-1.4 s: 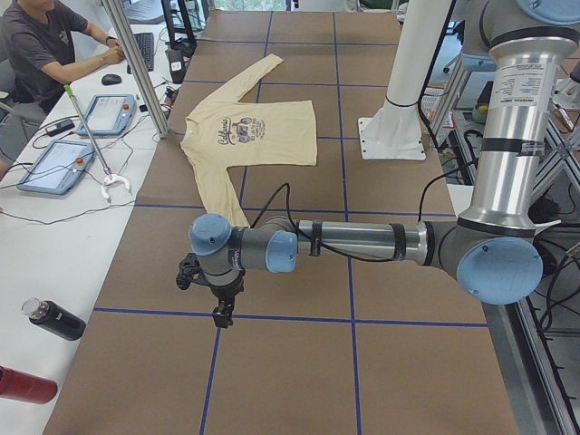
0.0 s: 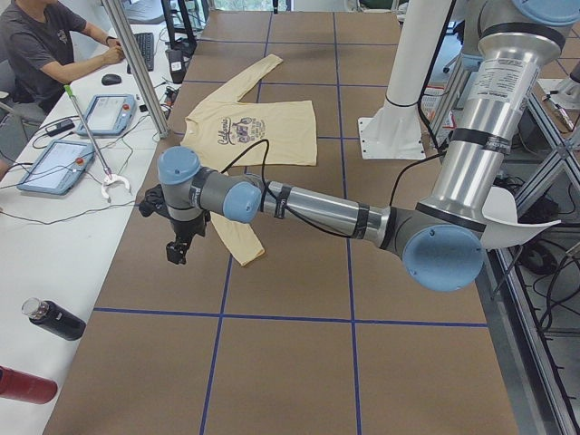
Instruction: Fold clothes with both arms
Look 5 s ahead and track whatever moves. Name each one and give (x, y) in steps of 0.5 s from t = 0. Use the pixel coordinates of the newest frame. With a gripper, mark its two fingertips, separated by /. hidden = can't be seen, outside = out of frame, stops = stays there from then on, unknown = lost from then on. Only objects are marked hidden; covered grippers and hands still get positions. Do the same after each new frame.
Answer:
robot's left gripper: (183, 260)/(201, 235) (187, 239)/(207, 218) (193, 239)/(212, 218) (192, 238)/(212, 218) (195, 236)/(214, 215) stops
robot's right gripper: (275, 16)/(275, 8) (268, 33)/(266, 25) (270, 51)/(268, 44) (273, 60)/(272, 53) (276, 60)/(275, 52) (277, 61)/(275, 53) (277, 61)/(276, 55) (277, 62)/(276, 55) (277, 62)/(276, 56) (276, 61)/(275, 60) (272, 59)/(272, 59)

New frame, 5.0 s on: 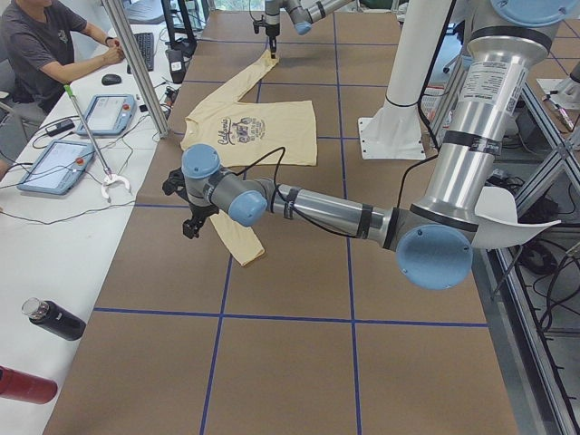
robot's left gripper: (196, 235)/(215, 214) (196, 235)/(215, 214) (197, 237)/(215, 216) (198, 241)/(216, 219) (198, 244)/(216, 222) (197, 245)/(214, 223) (194, 244)/(211, 221) (192, 244)/(209, 222) (191, 243)/(208, 221) (190, 236)/(204, 213) (214, 238)/(222, 215)
robot's right gripper: (273, 59)/(273, 59) (259, 55)/(259, 55) (235, 65)/(235, 65) (218, 75)/(218, 75) (206, 91)/(206, 91) (210, 108)/(210, 108) (217, 121)/(217, 121) (217, 124)/(217, 122) (212, 124)/(216, 115) (217, 113)/(222, 105) (234, 95)/(237, 86)

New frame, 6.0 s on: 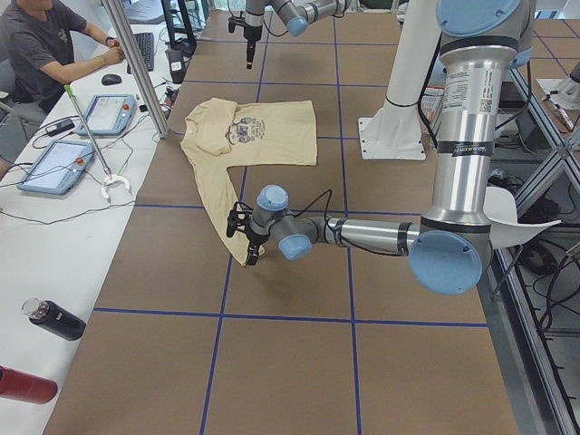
pale yellow long-sleeved shirt: (242, 151) (242, 151) (242, 151) (242, 151) (242, 151) (242, 149) (242, 145) (242, 139) (243, 133) stops
robot's left gripper: (248, 262)/(251, 240) (247, 266)/(250, 246) (248, 267)/(250, 250) (248, 262)/(249, 252) (248, 250)/(248, 250) (248, 227)/(248, 227) (224, 176)/(224, 176) (212, 117)/(212, 117) (207, 71)/(207, 70) (212, 69)/(212, 69) (222, 82)/(222, 82)
robot's right gripper: (249, 70)/(250, 60) (249, 69)/(250, 60) (248, 69)/(250, 59) (249, 69)/(250, 59) (248, 69)/(249, 59) (247, 63)/(249, 54) (251, 47)/(251, 39) (259, 36)/(259, 27) (265, 34)/(264, 25) stops

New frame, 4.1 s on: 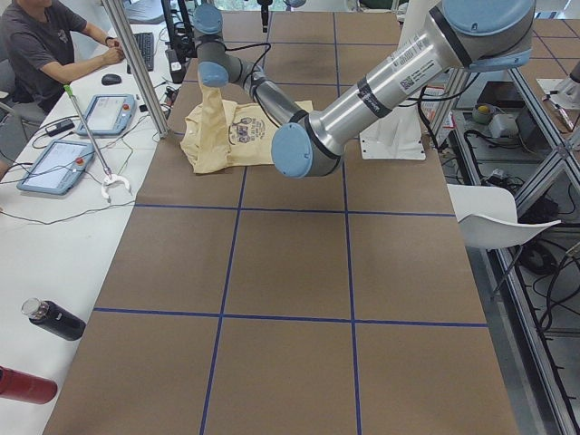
robot's left gripper: (206, 69)/(206, 69) (213, 70)/(213, 70) (223, 83)/(223, 83) (233, 89)/(233, 89) (238, 86)/(238, 74) (236, 89)/(236, 68) (242, 110)/(242, 89) (257, 129)/(256, 107) (278, 145)/(277, 122) (286, 154)/(284, 133) (287, 153)/(285, 132)
robot's right gripper: (265, 34)/(264, 25) (266, 34)/(266, 26) (265, 35)/(265, 26) (265, 35)/(265, 27) (265, 36)/(264, 28) (265, 36)/(264, 29) (266, 34)/(269, 30) (277, 45)/(281, 42) (291, 71)/(294, 68) (299, 93)/(302, 87) (302, 102)/(304, 95)

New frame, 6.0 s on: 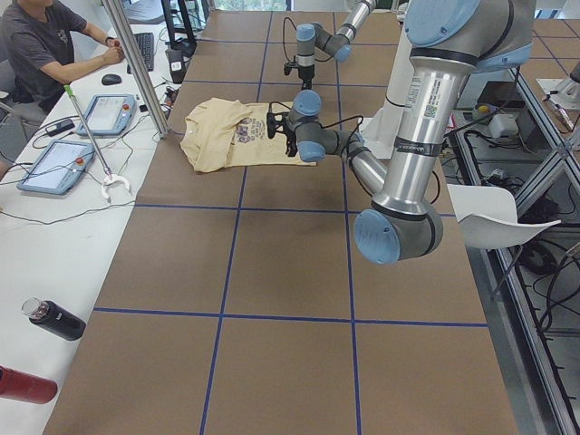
robot's left gripper: (287, 153)/(286, 132) (287, 153)/(286, 132) (287, 153)/(286, 132) (290, 155)/(288, 133) (308, 159)/(305, 139) (315, 161)/(312, 146) (313, 164)/(310, 150) (311, 167)/(308, 154) stops

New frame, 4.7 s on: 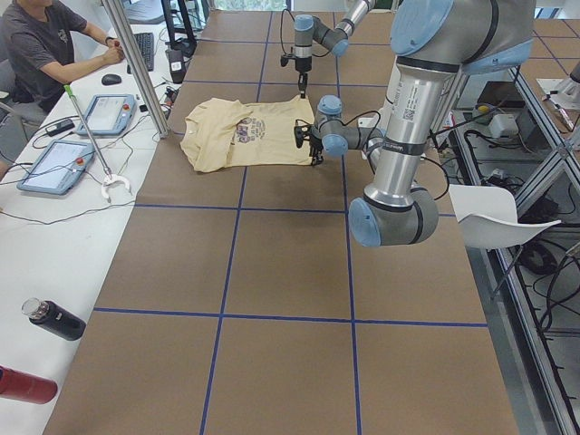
pale yellow long-sleeved shirt: (247, 134) (250, 132) (253, 130) (259, 127) (271, 124) (275, 125) (273, 125) (268, 124) (263, 123) (260, 123) (258, 123)
robot's left gripper: (313, 165)/(311, 156) (312, 160)/(311, 159) (313, 151)/(313, 151) (323, 140)/(323, 140) (340, 137)/(340, 137) (346, 130)/(346, 129) (318, 122)/(318, 121) (295, 123)/(295, 122) (282, 121)/(282, 120) (275, 114)/(275, 113) (264, 119)/(264, 118)
robot's right gripper: (303, 99)/(303, 99) (303, 99)/(303, 99) (305, 95)/(305, 95) (319, 87)/(319, 87) (338, 78)/(338, 78) (341, 75)/(341, 75) (314, 80)/(314, 80) (292, 76)/(292, 76) (279, 70)/(279, 70) (268, 66)/(268, 66) (255, 66)/(255, 66)

